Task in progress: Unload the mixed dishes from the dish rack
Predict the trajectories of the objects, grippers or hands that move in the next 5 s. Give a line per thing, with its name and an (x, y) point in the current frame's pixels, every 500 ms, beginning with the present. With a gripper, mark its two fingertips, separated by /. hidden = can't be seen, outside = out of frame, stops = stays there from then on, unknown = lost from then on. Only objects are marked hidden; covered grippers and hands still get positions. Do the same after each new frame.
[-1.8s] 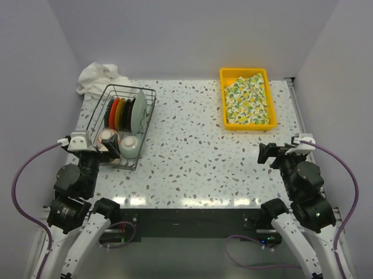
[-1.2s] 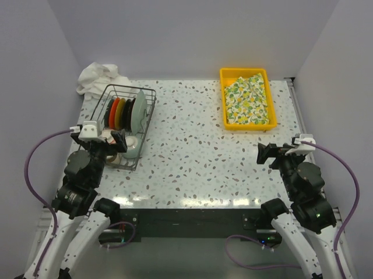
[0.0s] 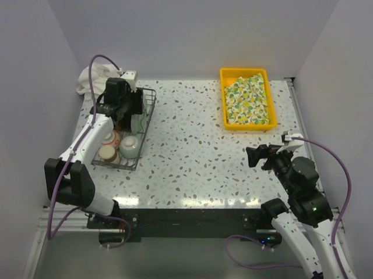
mint green flower plate: (139, 112) (139, 112) (137, 110) (135, 108) (134, 106) hidden hidden (194, 145) (203, 148) (202, 151) (202, 153)
robot's left gripper: (132, 106)/(143, 107) (136, 110)/(143, 111) (137, 112)/(142, 113) (138, 111)/(142, 112) (135, 103)/(139, 103) (154, 114)/(157, 116) (177, 142)/(179, 145) (196, 156)/(196, 159) (204, 158)/(204, 161) (205, 161)/(205, 164) (204, 156)/(210, 174)
robot's right gripper: (247, 147)/(269, 144) (246, 148)/(268, 146) (247, 149)/(269, 147) (248, 149)/(269, 147) (246, 149)/(267, 148) (240, 148)/(259, 149) (232, 138)/(248, 145) (221, 139)/(234, 149) (217, 150)/(223, 157) (216, 156)/(217, 157) (216, 160)/(217, 161)

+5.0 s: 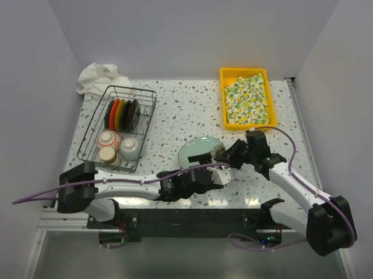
mint green flower plate: (202, 153) (197, 137) (186, 120) (187, 121) stops
robot's left gripper: (204, 155)/(211, 174) (179, 133)/(195, 149) (143, 128)/(163, 135) (131, 130)/(153, 135) (126, 133)/(148, 137) (128, 135)/(149, 139) (126, 117)/(146, 120) (123, 109)/(135, 111) (129, 109)/(137, 111) (130, 109)/(136, 110) (131, 112)/(136, 113)
robot's right gripper: (216, 159)/(216, 159) (212, 141)/(212, 142) (198, 123)/(199, 123) (196, 121)/(201, 125) (196, 123)/(210, 131) (196, 127)/(213, 131) (203, 143)/(221, 141) (208, 145)/(226, 142) stops

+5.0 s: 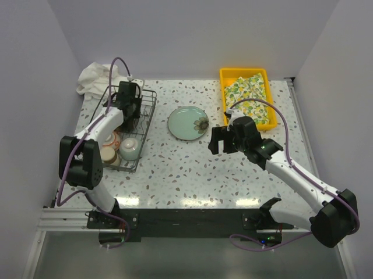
dark red floral plate: (133, 115) (133, 113) (132, 109) (137, 107) hidden (185, 133) (188, 133) (192, 133) (200, 131) (201, 128) (191, 121)
robot's left gripper: (131, 112)/(136, 113) (131, 112)/(135, 113) (133, 107)/(136, 108) (138, 108)/(141, 109) (161, 124)/(163, 126) (177, 139)/(179, 142) (194, 140)/(195, 143) (198, 140)/(198, 143) (195, 136)/(202, 156) (164, 120)/(181, 134) (135, 122)/(155, 127)
robot's right gripper: (209, 146)/(228, 143) (209, 147)/(228, 143) (208, 147)/(226, 144) (207, 147)/(225, 144) (205, 142)/(223, 142) (205, 127)/(222, 132) (199, 130)/(213, 136) (202, 134)/(204, 135) (208, 134)/(210, 135) (211, 127)/(213, 128) (199, 119)/(200, 120)

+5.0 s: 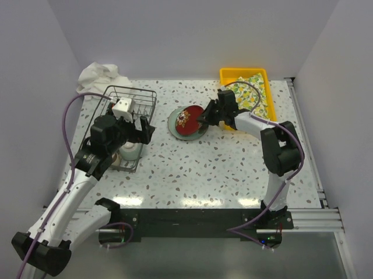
robot's left gripper: (134, 122)/(154, 127) (128, 126)/(149, 131) (129, 128)/(150, 132) (129, 128)/(150, 133) (125, 129)/(147, 132) (119, 116)/(139, 119) (121, 113)/(133, 115) (122, 113)/(129, 114) (123, 114)/(129, 115) (124, 114)/(130, 115) (124, 104)/(128, 105)
robot's right gripper: (198, 119)/(199, 120) (194, 121)/(200, 124) (198, 122)/(206, 126) (196, 123)/(205, 126) (199, 121)/(210, 124) (208, 129)/(224, 132) (214, 135)/(231, 136) (215, 137)/(231, 137) (214, 138)/(232, 139) stops

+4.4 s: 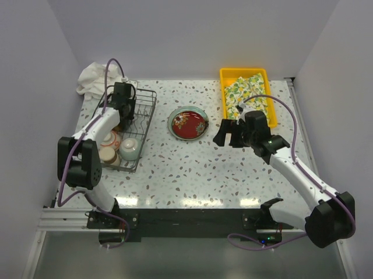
glossy black plate: (127, 115) (130, 114) (134, 112) (137, 111) (161, 124) hidden (188, 135) (186, 134) (186, 130) (187, 125) (189, 123)
robot's left gripper: (124, 114)/(130, 115) (124, 105)/(128, 106) (130, 104)/(130, 104) (141, 111)/(141, 111) (166, 132)/(166, 132) (184, 144)/(184, 145) (191, 147)/(191, 148) (188, 143)/(190, 151) (165, 129)/(178, 147) (120, 124)/(142, 131) (118, 128)/(140, 134)
robot's right gripper: (214, 139)/(232, 140) (213, 141)/(230, 141) (211, 140)/(228, 141) (207, 139)/(223, 141) (203, 132)/(217, 138) (199, 127)/(210, 137) (197, 132)/(204, 138) (200, 137)/(200, 137) (199, 132)/(199, 132) (200, 122)/(200, 122) (199, 122)/(202, 124)

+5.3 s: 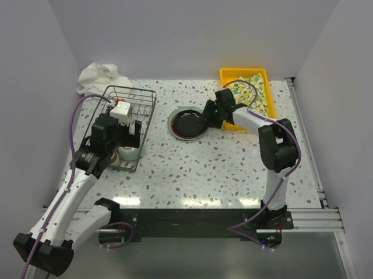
mustard yellow plate: (121, 115) hidden (121, 115) (121, 115) (121, 115) (121, 115) (120, 113) (120, 109) (122, 107) (125, 106) (130, 105)
robot's left gripper: (117, 128)/(139, 133) (114, 128)/(135, 131) (109, 120)/(122, 119) (115, 120)/(122, 120) (116, 115)/(122, 116) (120, 112)/(122, 113) (121, 109)/(122, 109) (121, 106)/(123, 106) (125, 104)/(126, 104) (124, 102)/(125, 102) (128, 101)/(129, 101)
robot's right gripper: (199, 122)/(208, 125) (204, 119)/(220, 122) (215, 129)/(233, 130) (218, 135)/(236, 134) (217, 137)/(235, 136) (216, 136)/(234, 135) (216, 136)/(233, 135) (215, 136)/(232, 136) (214, 135)/(231, 135) stops

